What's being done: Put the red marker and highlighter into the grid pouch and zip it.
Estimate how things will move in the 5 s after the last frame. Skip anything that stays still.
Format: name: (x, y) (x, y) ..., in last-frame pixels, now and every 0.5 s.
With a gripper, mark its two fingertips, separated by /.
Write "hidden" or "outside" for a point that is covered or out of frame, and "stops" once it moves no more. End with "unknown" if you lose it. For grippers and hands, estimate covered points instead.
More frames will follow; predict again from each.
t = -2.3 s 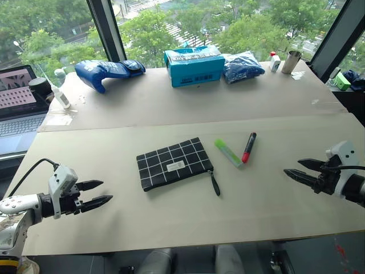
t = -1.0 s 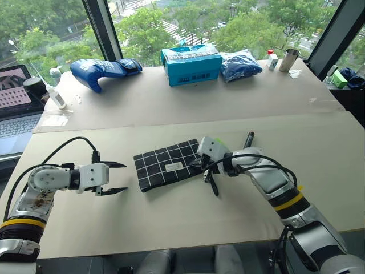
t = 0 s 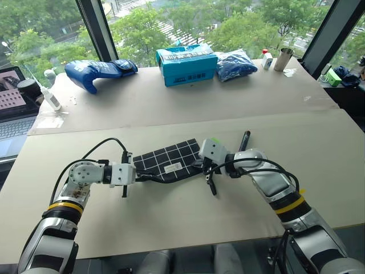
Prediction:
black grid pouch: (171, 164) (164, 156) (159, 145) (161, 142) (162, 142) (163, 142) (166, 144) (169, 144) (170, 142) (172, 142) (173, 143)
red and black marker: (243, 146) (240, 145) (239, 145) (239, 145) (239, 145) (237, 144) (237, 144) (236, 144) (237, 144) stops
green highlighter: (224, 152) (221, 152) (220, 151) (220, 151) (219, 151) (218, 151) (217, 150) (216, 150) (218, 150) stops
left gripper: (153, 173)/(153, 177) (149, 167)/(149, 171) (145, 155)/(146, 158) (148, 151)/(149, 154) (150, 151)/(151, 154) (151, 151)/(152, 154) (153, 151)/(154, 154) (154, 151)/(155, 154) (156, 150)/(157, 153) stops
right gripper: (191, 163)/(190, 166) (230, 124)/(220, 131) (223, 137)/(214, 150) (208, 136)/(199, 144) (199, 135)/(194, 140) (192, 137)/(190, 140) (181, 148)/(179, 151) (168, 158)/(167, 161) (186, 145)/(180, 156) (226, 124)/(214, 142) (257, 113)/(243, 133)

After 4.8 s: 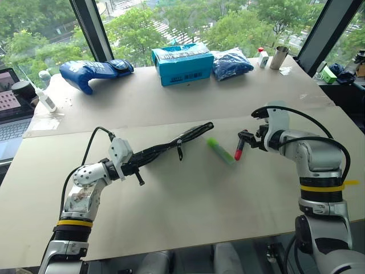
black grid pouch: (173, 143) (173, 143) (172, 143) (171, 143) (171, 143) (172, 145) (173, 147) (177, 150) (176, 149) (173, 147) (168, 143)
red and black marker: (240, 145) (239, 144) (239, 145) (243, 125) (237, 113) (220, 138) (221, 134) (204, 142) hidden hidden hidden
left gripper: (157, 150)/(159, 152) (157, 150)/(159, 152) (157, 150)/(158, 152) (156, 150)/(157, 153) (156, 151)/(157, 154) (156, 152)/(157, 155) (158, 154)/(159, 156) (159, 157)/(160, 160) (158, 156)/(160, 158) (158, 154)/(159, 157) (153, 150)/(155, 153)
right gripper: (252, 115)/(238, 134) (254, 116)/(240, 137) (243, 131)/(235, 145) (243, 124)/(239, 131) (241, 113)/(238, 119) (224, 134)/(224, 141) (226, 130)/(225, 137) (205, 139)/(206, 145) (206, 126)/(206, 137) (213, 109)/(211, 126) (225, 123)/(218, 134)

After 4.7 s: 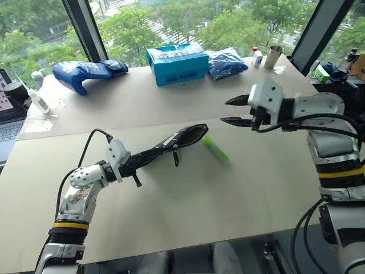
black grid pouch: (169, 144) (168, 142) (168, 141) (168, 141) (168, 142) (170, 142) (175, 145) (177, 147) (175, 145) stops
green highlighter: (217, 151) (216, 150) (216, 150) (214, 151) (217, 137) (217, 130) (209, 136) hidden hidden hidden hidden
left gripper: (155, 151)/(156, 154) (152, 150)/(153, 152) (153, 149)/(155, 152) (154, 150)/(155, 153) (154, 150)/(155, 153) (155, 150)/(157, 153) (160, 153)/(162, 156) stops
right gripper: (225, 103)/(220, 119) (225, 136)/(217, 145) (221, 146)/(212, 155) (219, 149)/(212, 156) (222, 134)/(217, 144) (222, 126)/(219, 137) (212, 129)/(211, 140) (193, 135)/(195, 146) (195, 117)/(196, 136) (211, 132)/(207, 151) (195, 151)/(187, 167)

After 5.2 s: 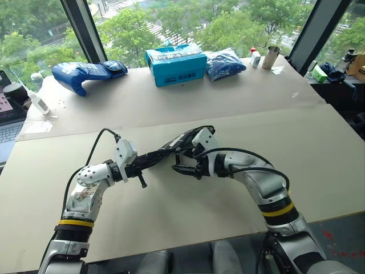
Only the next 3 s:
black grid pouch: (176, 144) (179, 145) (180, 147) (182, 149) (187, 157) (191, 166) (191, 170)
left gripper: (160, 154)/(161, 156) (163, 153)/(164, 156) (163, 154)/(165, 157) (163, 154)/(164, 158) (167, 157)/(167, 170) (171, 160)/(169, 181) (164, 160)/(165, 186)
right gripper: (180, 151)/(171, 167) (179, 157)/(177, 161) (203, 152)/(201, 155) (236, 142)/(234, 146) (243, 147)/(238, 154) (250, 153)/(243, 163) (254, 155)/(247, 166)

